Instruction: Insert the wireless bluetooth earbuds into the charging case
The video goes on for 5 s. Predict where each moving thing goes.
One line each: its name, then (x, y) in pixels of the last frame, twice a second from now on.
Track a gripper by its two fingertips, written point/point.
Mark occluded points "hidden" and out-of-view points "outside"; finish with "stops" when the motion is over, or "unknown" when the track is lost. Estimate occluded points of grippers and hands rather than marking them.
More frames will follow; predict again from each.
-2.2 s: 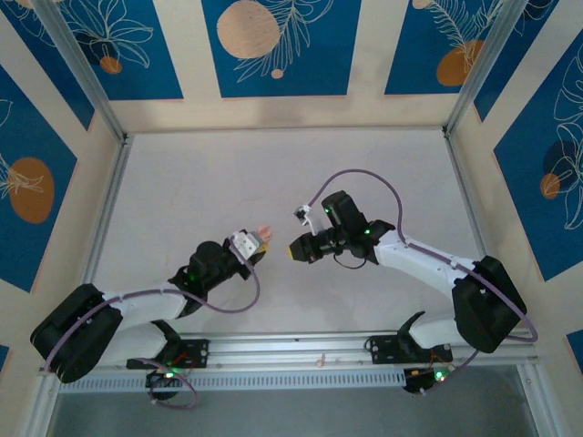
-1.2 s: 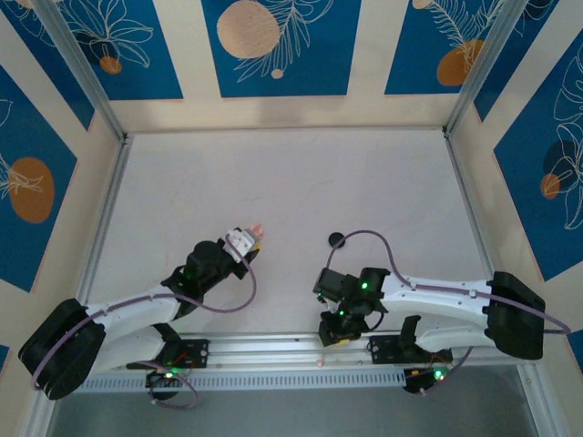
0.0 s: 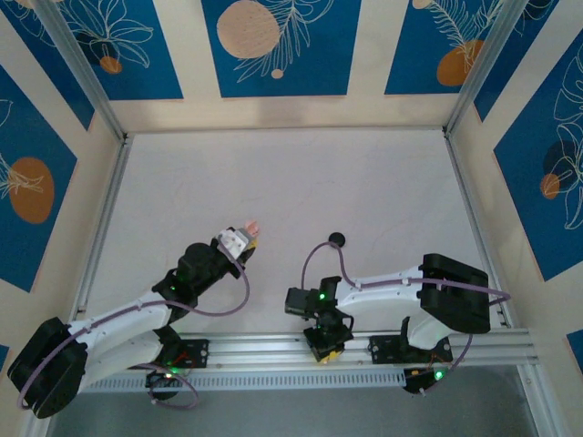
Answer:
pink earbud: (322, 361) (323, 341) (323, 321) (323, 301) (322, 304) (318, 301) (317, 288) stops
robot's right gripper: (324, 358)/(329, 356) (320, 334)/(325, 333) (325, 301)/(330, 301) (319, 298)/(330, 297) (318, 306)/(329, 306) (309, 299)/(320, 299) (311, 275)/(322, 274) (315, 283)/(326, 282) (313, 293)/(322, 292) (312, 284)/(321, 283) (311, 286)/(320, 284)

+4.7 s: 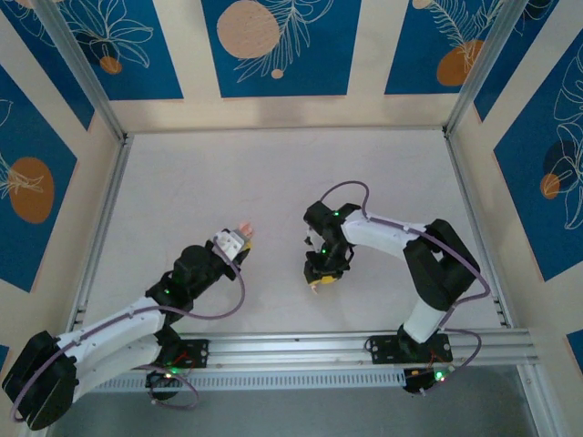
pink charging case: (245, 230) (244, 230) (251, 233) (262, 238) (269, 237) (273, 235) (274, 232) (275, 230) stops
pink earbud: (314, 290) (314, 290) hidden hidden hidden (277, 230) stops
robot's left gripper: (245, 238)/(248, 240) (244, 237)/(247, 240) (243, 237)/(246, 240) (257, 244)/(260, 247) (274, 245)/(277, 248) (277, 240)/(280, 243) (278, 236)/(281, 239) stops
robot's right gripper: (312, 283)/(322, 282) (310, 287)/(318, 285) (311, 286)/(315, 285) (309, 255)/(312, 254) (291, 226)/(293, 225) (278, 225)/(280, 224) (278, 226)/(280, 224) (279, 228)/(280, 226) (276, 230)/(282, 225) (276, 230)/(284, 224) (284, 225)/(291, 218)

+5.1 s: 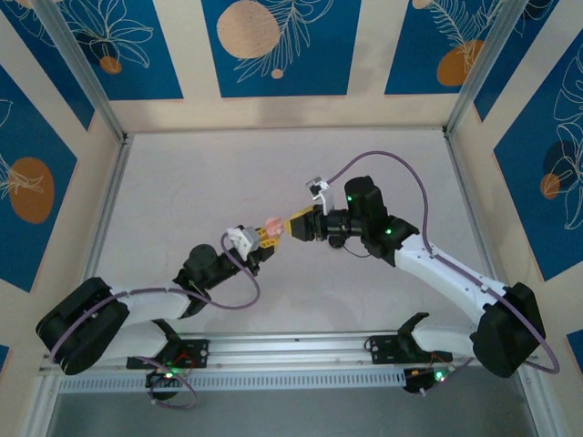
robot's right gripper: (285, 225)/(292, 219) (279, 231)/(284, 228) (278, 234)/(281, 231) (274, 236)/(277, 233) (273, 235)/(276, 233) (272, 236)/(276, 232) (273, 237)/(278, 233) (277, 234)/(282, 230) (277, 234)/(279, 232) (274, 236)/(275, 235) (270, 240)/(272, 238)

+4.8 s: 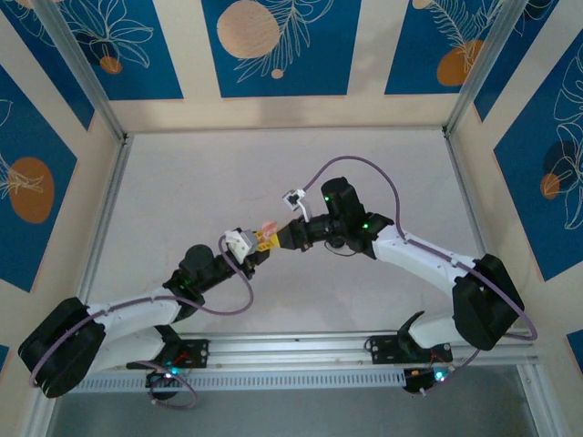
pink charging case: (269, 229) (275, 237) (279, 241) (286, 231) (303, 225) (313, 233) (313, 241) stops
robot's left gripper: (271, 237)/(273, 240) (275, 242)/(277, 246) (282, 246)/(284, 250) (280, 239)/(282, 243) (305, 234)/(307, 235) (316, 239)/(319, 239) (315, 246)/(319, 246) (300, 242)/(312, 241) (203, 207)/(236, 206) (168, 219)/(202, 220) (164, 210)/(197, 209)
robot's right gripper: (271, 240)/(272, 239) (278, 232)/(282, 226) (278, 234)/(281, 228) (292, 233)/(295, 227) (330, 214)/(339, 216) (332, 218)/(341, 220) (334, 217)/(342, 219) (336, 216)/(345, 218) (353, 202)/(380, 203) (379, 201)/(407, 204) (364, 206)/(390, 204)

